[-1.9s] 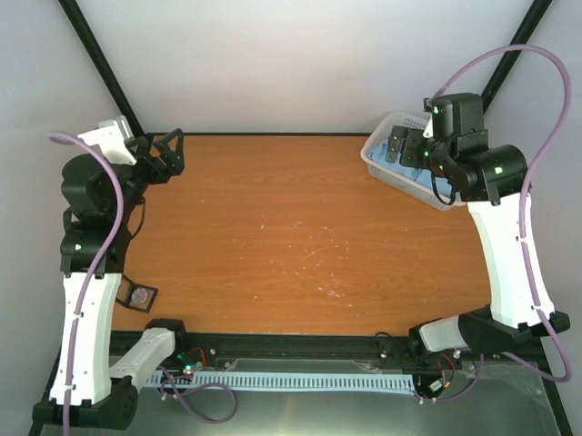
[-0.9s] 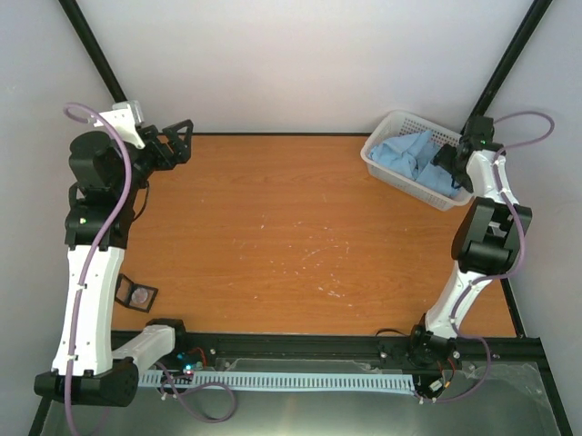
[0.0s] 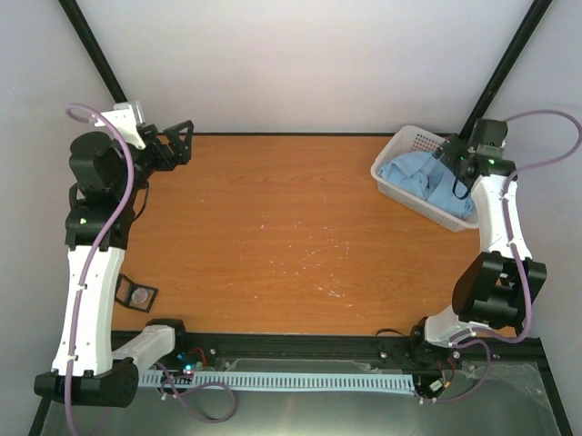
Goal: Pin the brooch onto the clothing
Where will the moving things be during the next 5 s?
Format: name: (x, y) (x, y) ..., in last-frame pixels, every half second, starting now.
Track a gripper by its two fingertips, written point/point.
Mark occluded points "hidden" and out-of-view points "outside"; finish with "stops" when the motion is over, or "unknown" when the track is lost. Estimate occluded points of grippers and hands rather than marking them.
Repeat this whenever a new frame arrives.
light blue button-up shirt: (429, 182) (427, 182) (423, 164) (433, 110) (409, 130) (356, 213) (342, 236) (342, 236) (333, 232) (273, 210) (254, 225)
robot's left gripper: (155, 127)/(190, 123) (156, 127)/(191, 124) (155, 127)/(190, 124) (155, 127)/(190, 124) (151, 129)/(186, 124) (151, 134)/(185, 127) (224, 161)/(245, 154) (289, 172)/(310, 168) (303, 184)/(303, 184) (231, 179)/(231, 179) (210, 198)/(233, 183)
robot's right gripper: (443, 151)/(469, 175) (413, 161)/(435, 180) (423, 131)/(423, 132) (464, 50)/(464, 50) (416, 20)/(423, 24) (347, 164)/(377, 173) (375, 207)/(403, 219) (393, 243)/(414, 263) (391, 250)/(409, 269) (377, 236)/(394, 252) (349, 213)/(364, 224)

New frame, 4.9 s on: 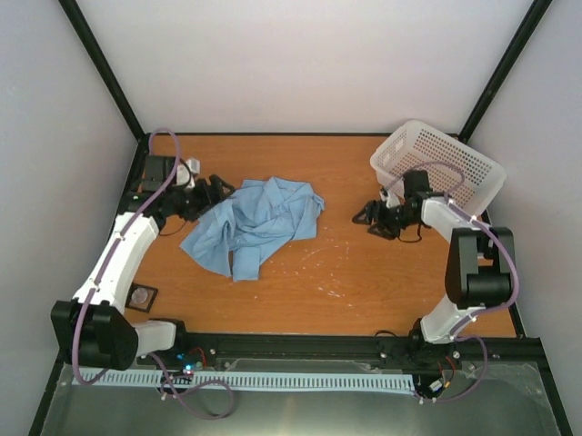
light blue button-up shirt: (255, 224) (252, 226) (252, 226) (251, 226) (254, 212) (260, 222) (265, 241) (264, 207) (263, 141) (260, 153) (270, 216)
robot's left gripper: (213, 205)/(235, 190) (216, 170)/(244, 160) (248, 192)/(267, 187) (253, 201)/(260, 199) (236, 152)/(236, 152) (219, 158)/(219, 158) (228, 185)/(228, 185) (226, 177)/(226, 177) (172, 81)/(172, 81) (111, 97)/(111, 97) (187, 88)/(188, 87)
robot's right gripper: (353, 220)/(367, 230) (315, 197)/(336, 206) (307, 198)/(311, 199) (308, 205)/(315, 207) (351, 189)/(352, 189) (406, 240)/(418, 246) (319, 232)/(338, 230) (311, 230)/(312, 230) (365, 78)/(366, 78) (397, 79)/(397, 78) (357, 101)/(357, 101)

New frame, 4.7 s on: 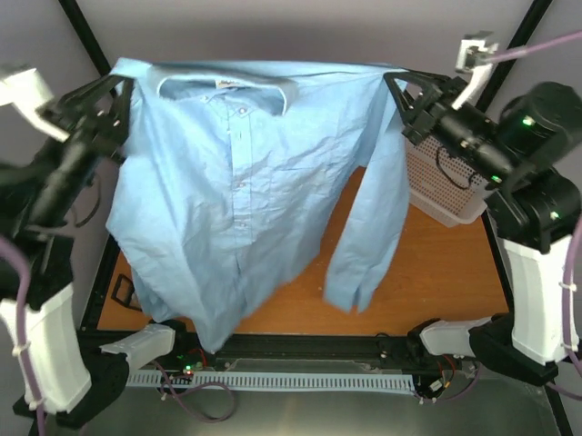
light blue button-up shirt: (252, 182) (285, 247) (289, 250) (292, 253) (301, 251) (316, 249) (322, 249) (321, 249) (317, 247) stops
robot's left gripper: (129, 67)/(129, 67) (190, 125)/(204, 120) (190, 164)/(218, 155) (204, 226)/(228, 213) (197, 228)/(223, 214) (208, 236)/(225, 225) (231, 257)/(243, 249) (239, 266)/(242, 264) (212, 225)/(212, 225) (182, 198)/(182, 198) (188, 212)/(189, 211)
robot's right gripper: (386, 70)/(387, 70) (358, 135)/(376, 138) (331, 141)/(361, 142) (309, 233)/(330, 233) (337, 238)/(357, 237) (342, 217)/(364, 214) (332, 214)/(354, 213) (331, 216)/(353, 214) (329, 222)/(350, 222) stops

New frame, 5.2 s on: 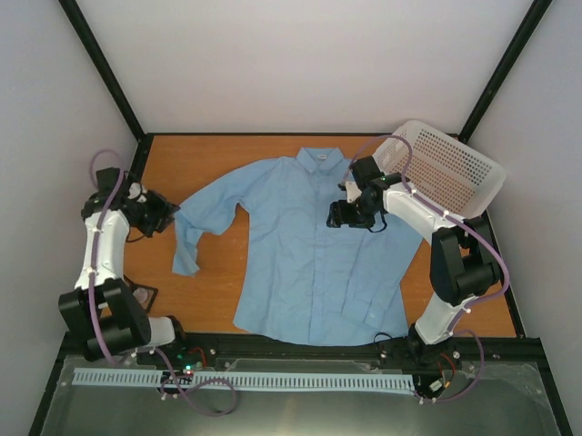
robot's left gripper: (175, 217)/(180, 208) (154, 223)/(171, 205) (172, 243)/(194, 225) (173, 247)/(199, 236) (179, 243)/(206, 239) (195, 247)/(195, 247) (230, 254)/(230, 254) (228, 274)/(244, 267) (259, 172)/(271, 166) (263, 184)/(272, 180) (245, 175)/(255, 171)
robot's right gripper: (328, 224)/(349, 225) (326, 225)/(347, 226) (325, 225)/(345, 226) (327, 223)/(347, 225) (327, 224)/(348, 226) (330, 224)/(350, 226) (347, 217)/(369, 221) (356, 213)/(378, 217) (353, 217)/(375, 221) (346, 211)/(369, 215) (341, 199)/(366, 204)

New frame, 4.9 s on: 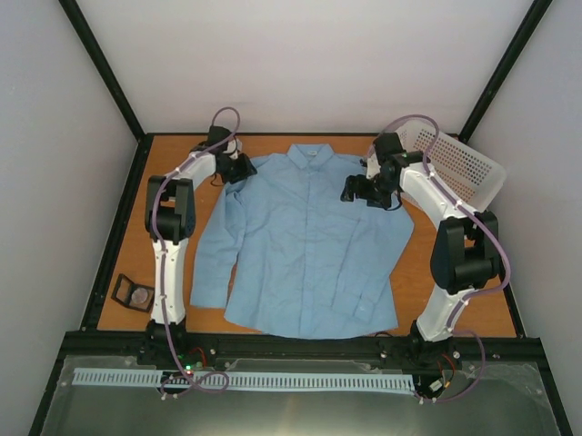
robot's left gripper: (246, 177)/(255, 173) (234, 169)/(246, 165) (232, 162)/(252, 153) (249, 227)/(269, 221) (247, 237)/(267, 231) (246, 242)/(266, 236) stops
robot's right gripper: (342, 199)/(366, 204) (340, 197)/(364, 202) (335, 217)/(359, 219) (337, 254)/(359, 255) (336, 266)/(349, 267) (345, 261)/(345, 261) (332, 265)/(344, 265) (341, 268)/(343, 268) (368, 260)/(368, 260) (420, 268)/(421, 268) (397, 285)/(406, 287)

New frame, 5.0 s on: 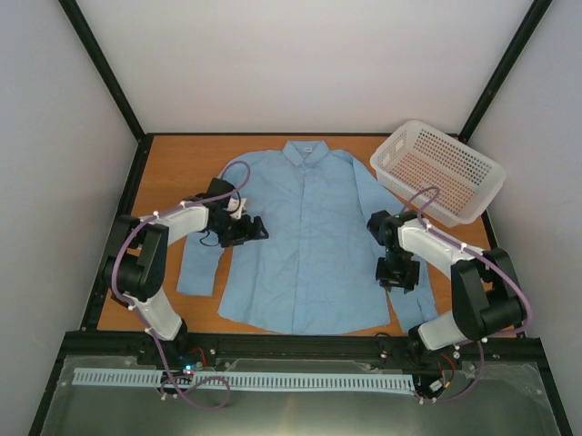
light blue button-up shirt: (305, 242) (305, 242) (305, 242) (305, 242) (305, 242) (303, 242) (285, 243) stops
robot's left gripper: (244, 242)/(268, 236) (241, 211)/(267, 206) (217, 234)/(245, 221) (219, 236)/(245, 222) (227, 239)/(252, 225) (224, 239)/(249, 225) (223, 237)/(248, 223) (239, 225)/(261, 209) (245, 226)/(267, 210) (244, 231)/(266, 215) (240, 240)/(263, 223)
robot's right gripper: (391, 289)/(404, 291) (360, 231)/(395, 235) (355, 226)/(388, 229) (336, 197)/(368, 199) (316, 176)/(345, 178) (286, 188)/(313, 188) (251, 180)/(278, 184) (308, 143)/(339, 139) (318, 172)/(339, 165) (317, 174)/(336, 167) (332, 164)/(343, 160)

